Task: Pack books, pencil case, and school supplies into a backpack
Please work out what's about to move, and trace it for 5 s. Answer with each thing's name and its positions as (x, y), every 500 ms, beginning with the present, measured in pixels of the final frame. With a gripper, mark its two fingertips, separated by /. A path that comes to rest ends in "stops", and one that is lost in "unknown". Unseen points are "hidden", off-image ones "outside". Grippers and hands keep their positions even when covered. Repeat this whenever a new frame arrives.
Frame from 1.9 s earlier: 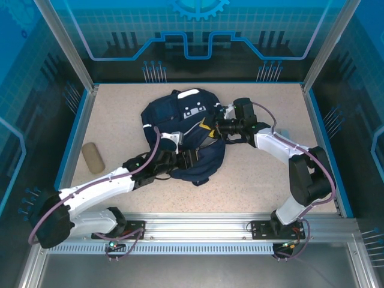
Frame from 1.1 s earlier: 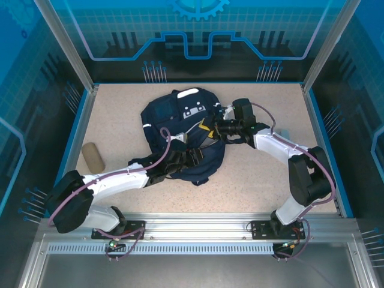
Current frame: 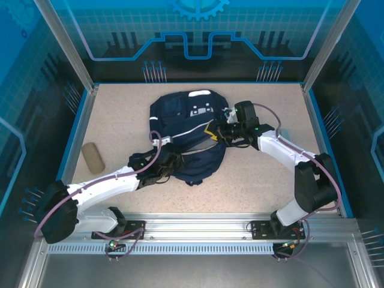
navy blue backpack: (188, 134) (192, 136) (196, 135) (196, 135) (196, 134) (195, 133) (194, 131) (187, 131) stops
left gripper: (184, 160)/(182, 161) (185, 159)/(183, 160) (196, 162)/(194, 163) (190, 159)/(188, 160) (179, 151)/(177, 153) (174, 145)/(171, 146) (169, 138)/(166, 139) (158, 133)/(155, 134) (152, 133)/(148, 133) (150, 136)/(146, 136) (149, 136)/(145, 135)
right gripper: (205, 130)/(212, 137) (206, 132)/(214, 145) (205, 145)/(209, 151) (210, 146)/(212, 147) (211, 143)/(213, 144) (207, 142)/(210, 144) (203, 142)/(206, 143) (196, 133)/(203, 139) (246, 122)/(253, 124) (263, 129)/(271, 132) (267, 137)/(280, 139)

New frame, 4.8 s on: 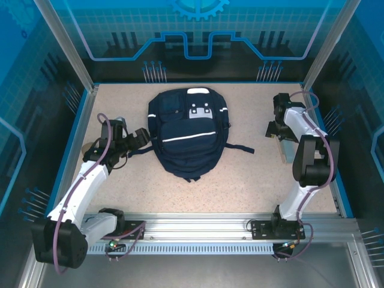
navy blue backpack: (188, 131) (188, 131) (188, 131) (188, 131) (188, 131) (188, 131) (189, 130) (189, 129) (191, 129) (196, 132) (197, 131)
light blue pencil case: (286, 146) (279, 145) (263, 145) (254, 146) (252, 145) (248, 142) (244, 139) (241, 137) (218, 140) (199, 133) hidden
left gripper: (149, 136)/(145, 136) (149, 136)/(145, 135) (149, 136)/(145, 135) (150, 136)/(146, 136) (167, 142)/(163, 142) (192, 151)/(189, 152) (196, 142)/(194, 143) (195, 129)/(193, 130) (200, 121)/(199, 122) (203, 116)/(202, 118) (203, 113)/(201, 115)
right gripper: (267, 134)/(278, 137) (268, 140)/(283, 142) (256, 144)/(272, 144) (247, 145)/(264, 145) (245, 141)/(258, 142) (243, 135)/(249, 139) (241, 132)/(246, 138) (239, 131)/(245, 139) (220, 133)/(227, 143) (203, 125)/(207, 135) (193, 125)/(197, 134)

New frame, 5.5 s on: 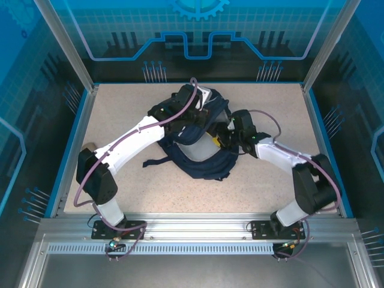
left gripper: (206, 116)/(204, 118) (199, 125)/(193, 126) (174, 150)/(169, 151) (178, 148)/(173, 149) (182, 145)/(177, 147) (185, 144)/(179, 145) (185, 145)/(178, 146) (185, 149)/(176, 151) (184, 151)/(176, 153) (184, 150)/(178, 152) (183, 148)/(180, 150)
right gripper: (208, 130)/(214, 141) (237, 139)/(245, 145) (218, 130)/(227, 137) (214, 131)/(223, 139) (209, 133)/(220, 141) (207, 134)/(217, 143) (207, 135)/(218, 144) (205, 143)/(218, 153) (203, 148)/(218, 159) stops

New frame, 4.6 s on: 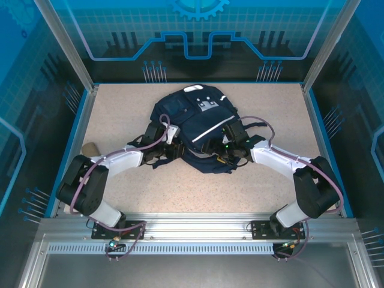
left gripper: (184, 150)/(178, 151) (183, 148)/(181, 149) (183, 153)/(180, 155) (191, 161)/(185, 163) (189, 154)/(182, 156) (180, 150)/(174, 151) (175, 149)/(169, 151) (176, 148)/(171, 151) (179, 146)/(174, 149) (181, 144)/(177, 148) (183, 142)/(180, 145)
right gripper: (202, 148)/(217, 159) (202, 148)/(217, 159) (201, 153)/(213, 163) (201, 155)/(212, 163) (204, 154)/(210, 159) (193, 158)/(199, 160) (185, 163)/(191, 163) (185, 164)/(191, 164) (186, 164)/(191, 164) stops

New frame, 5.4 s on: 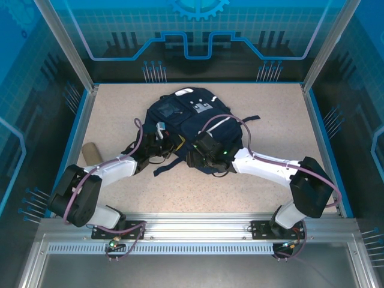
left gripper: (184, 140)/(182, 142) (184, 140)/(182, 142) (184, 140)/(182, 141) (185, 140)/(184, 142) (185, 140)/(184, 142) (185, 141)/(184, 142) (185, 143)/(183, 144) (180, 145)/(178, 146) (174, 143)/(172, 145) stops
right gripper: (188, 160)/(192, 160) (186, 159)/(190, 159) (186, 159)/(190, 158) (185, 155)/(191, 155) (187, 156)/(192, 156) (189, 157)/(193, 157) (195, 160)/(198, 161) (214, 160)/(216, 161) (200, 158)/(204, 158) (185, 163)/(189, 162) (183, 163)/(187, 163)

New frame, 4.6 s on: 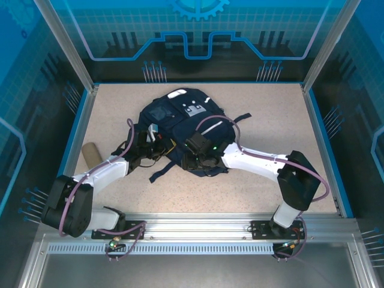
navy blue backpack: (187, 131) (187, 131) (187, 131) (185, 131) (180, 131) (174, 131) (171, 132) (170, 134) (165, 135) (167, 135) (186, 137)
left gripper: (175, 143)/(173, 145) (175, 143)/(173, 145) (175, 144)/(173, 146) (171, 144)/(169, 146) (166, 146)/(164, 147) (161, 147)/(159, 149) (158, 149)/(156, 151) (156, 154)/(154, 156) (156, 156)/(155, 158) (156, 156)/(154, 158) (160, 149)/(158, 151)
right gripper: (182, 164)/(187, 163) (183, 163)/(187, 163) (185, 166)/(188, 166) (201, 160)/(203, 160) (191, 158)/(194, 158) (175, 157)/(177, 158) (173, 157)/(176, 158) (196, 157)/(198, 157) (201, 143)/(203, 144) (202, 145)/(204, 146) (214, 159)/(215, 160)

